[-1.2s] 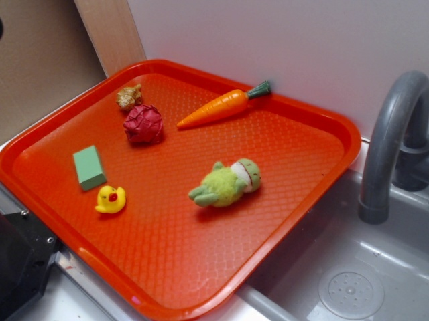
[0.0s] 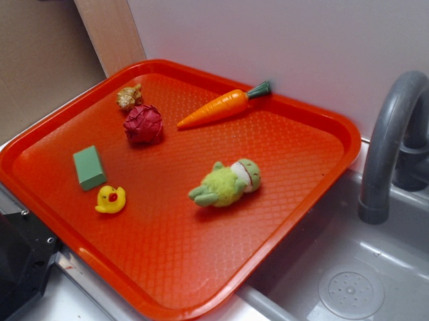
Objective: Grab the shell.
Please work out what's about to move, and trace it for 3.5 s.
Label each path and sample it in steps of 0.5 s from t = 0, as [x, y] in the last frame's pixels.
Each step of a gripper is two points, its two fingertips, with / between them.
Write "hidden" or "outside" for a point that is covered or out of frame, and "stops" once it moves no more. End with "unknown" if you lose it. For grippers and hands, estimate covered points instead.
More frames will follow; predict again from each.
tan spiral seashell: [129, 98] [129, 98] [129, 98] [130, 97] [131, 97] [121, 90] [105, 78] [91, 69]
robot's right gripper: outside [84, 5]/[130, 3] [95, 50]/[138, 52] [112, 79]/[154, 80] [116, 96]/[155, 99] [118, 97]/[145, 101] [108, 75]/[131, 88] [85, 54]/[100, 72]

